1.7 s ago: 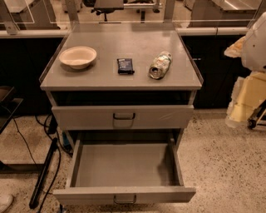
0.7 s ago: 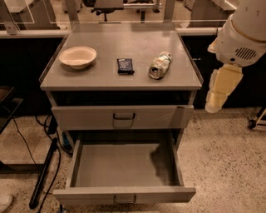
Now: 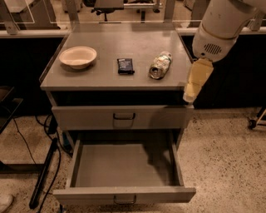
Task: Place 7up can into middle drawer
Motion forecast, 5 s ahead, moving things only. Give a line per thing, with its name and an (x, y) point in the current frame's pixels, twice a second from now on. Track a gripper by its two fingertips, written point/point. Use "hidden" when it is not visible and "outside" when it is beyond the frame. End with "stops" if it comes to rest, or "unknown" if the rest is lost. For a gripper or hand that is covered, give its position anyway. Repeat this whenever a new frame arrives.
robot gripper with yellow fingers: (188, 100)/(194, 48) (185, 95)/(192, 46) (177, 88)/(183, 44) (166, 81)/(173, 43) (161, 78)/(167, 43) (157, 77)/(164, 43) (155, 77)/(162, 45) (155, 74)/(162, 45) (154, 74)/(161, 46) (154, 73)/(161, 47) (157, 72)/(164, 47)

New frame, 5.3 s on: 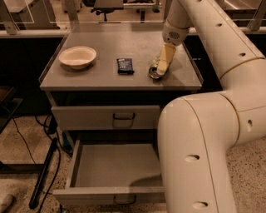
7up can: (160, 65) (160, 65) (160, 65) (160, 65) (160, 65) (160, 65) (160, 65) (161, 65) (161, 64) (162, 61) (163, 58)
robot gripper with yellow fingers: (160, 73)/(168, 48) (162, 72)/(170, 48) (158, 73)/(166, 50) (155, 75)/(164, 51) (153, 76)/(162, 52) (153, 77)/(163, 53) (155, 77)/(164, 54) (155, 76)/(165, 56) (155, 75)/(165, 56) (156, 72)/(166, 53) (157, 69)/(167, 50)

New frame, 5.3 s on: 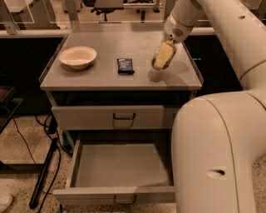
7up can: (164, 56) (160, 56) (155, 59) (151, 62) (153, 61) (153, 67) (155, 74) (158, 82) (157, 99) (154, 111) (148, 125)
robot gripper with yellow fingers: (158, 67)/(168, 47) (154, 68)/(164, 48) (150, 71)/(159, 51) (147, 73)/(155, 54) (148, 72)/(156, 52) (148, 79)/(157, 59) (150, 86)/(159, 65) (153, 94)/(162, 72) (151, 111)/(161, 89) (147, 123)/(158, 101) (142, 137)/(153, 115)

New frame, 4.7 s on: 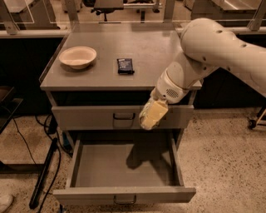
7up can: (153, 115) (147, 128) (143, 136) (141, 141) (140, 144) (137, 146) (131, 146) (130, 147) (130, 153) (131, 158) (131, 159)
robot gripper with yellow fingers: (146, 127)/(157, 105) (141, 140)/(151, 118) (136, 148)/(148, 127) (134, 153)/(146, 132) (133, 156)/(145, 135) (129, 157)/(142, 137) (123, 156)/(136, 138) (122, 157)/(135, 140) (122, 162)/(136, 145) (123, 166)/(137, 150) (123, 168)/(137, 152)

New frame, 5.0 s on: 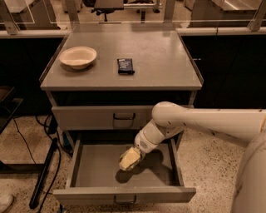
7up can: (131, 159) (131, 161) (133, 162) (130, 162) (127, 163) (126, 166) (126, 167) (126, 168) (127, 170) stops
robot gripper with yellow fingers: (123, 168)/(137, 152) (123, 168)/(138, 154) (124, 169)/(139, 155) (121, 169)/(136, 156) (118, 168)/(133, 156) (118, 171)/(133, 160) (118, 171)/(133, 161) (118, 173)/(133, 162) (118, 174)/(133, 163) stops

